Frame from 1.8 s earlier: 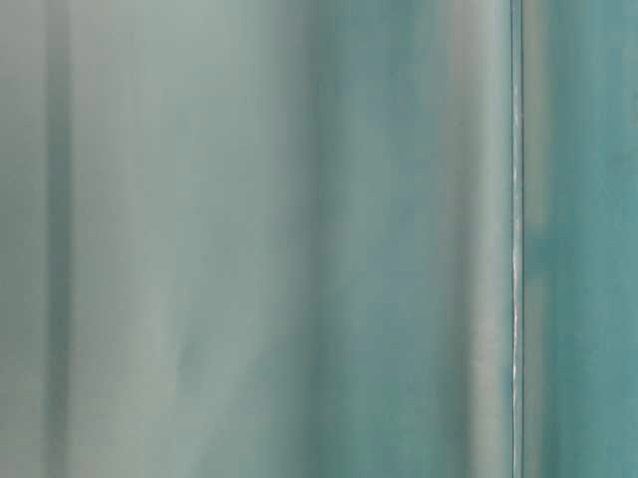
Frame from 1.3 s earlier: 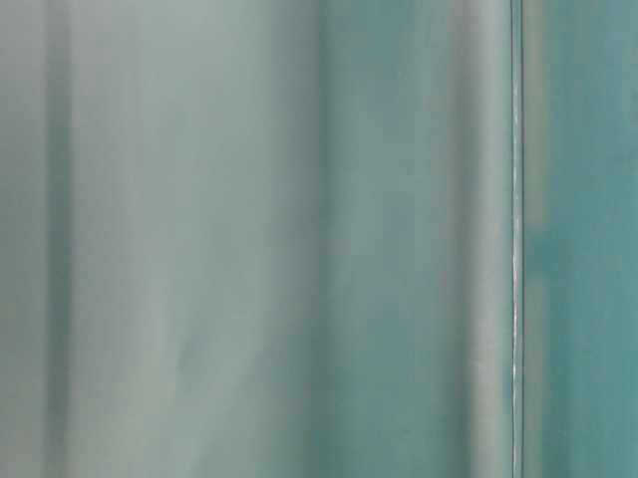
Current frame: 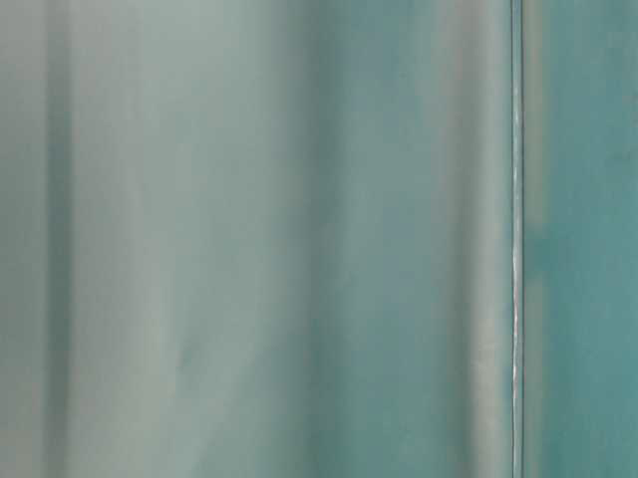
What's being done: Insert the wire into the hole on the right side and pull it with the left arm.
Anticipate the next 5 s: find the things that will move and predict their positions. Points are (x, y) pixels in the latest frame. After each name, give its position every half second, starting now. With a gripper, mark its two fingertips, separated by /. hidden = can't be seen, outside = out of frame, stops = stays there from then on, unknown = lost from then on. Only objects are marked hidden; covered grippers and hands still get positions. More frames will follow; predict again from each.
thin white wire: hidden hidden hidden hidden hidden hidden hidden hidden hidden (553, 104) (529, 109)
right gripper: outside (567, 23)/(589, 1) (627, 60)/(636, 36) outside outside outside outside outside outside (551, 101)/(561, 94) (524, 75)/(533, 69)

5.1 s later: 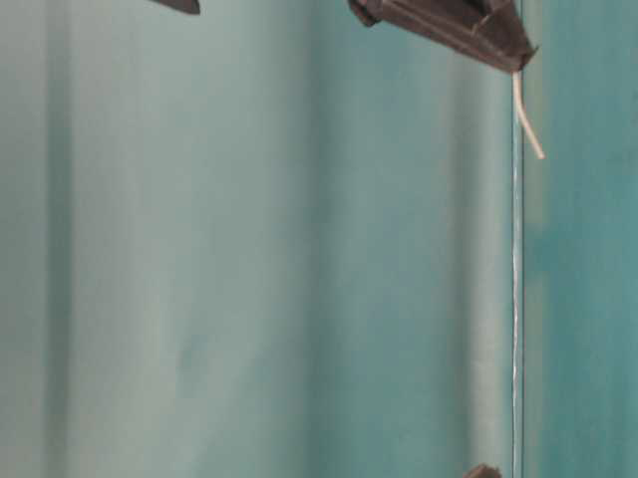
thin white wire: (522, 111) (545, 74) hidden hidden hidden hidden hidden hidden hidden hidden hidden
right gripper: (517, 69)/(526, 63) (541, 21)/(550, 17) outside outside outside outside outside outside outside outside outside
left gripper: (490, 467)/(513, 476) (536, 434)/(566, 472) (598, 391)/(612, 425) (634, 366)/(636, 398) outside outside outside outside outside outside outside

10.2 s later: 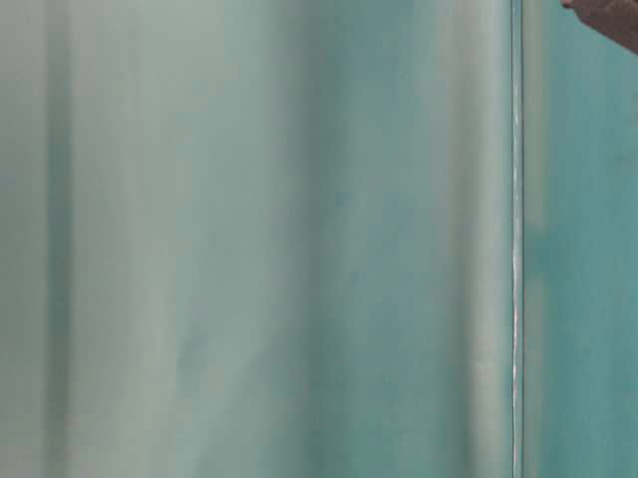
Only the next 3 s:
right gripper: outside outside outside outside (636, 120)/(636, 80) (541, 127)/(636, 101) (521, 139)/(610, 125)

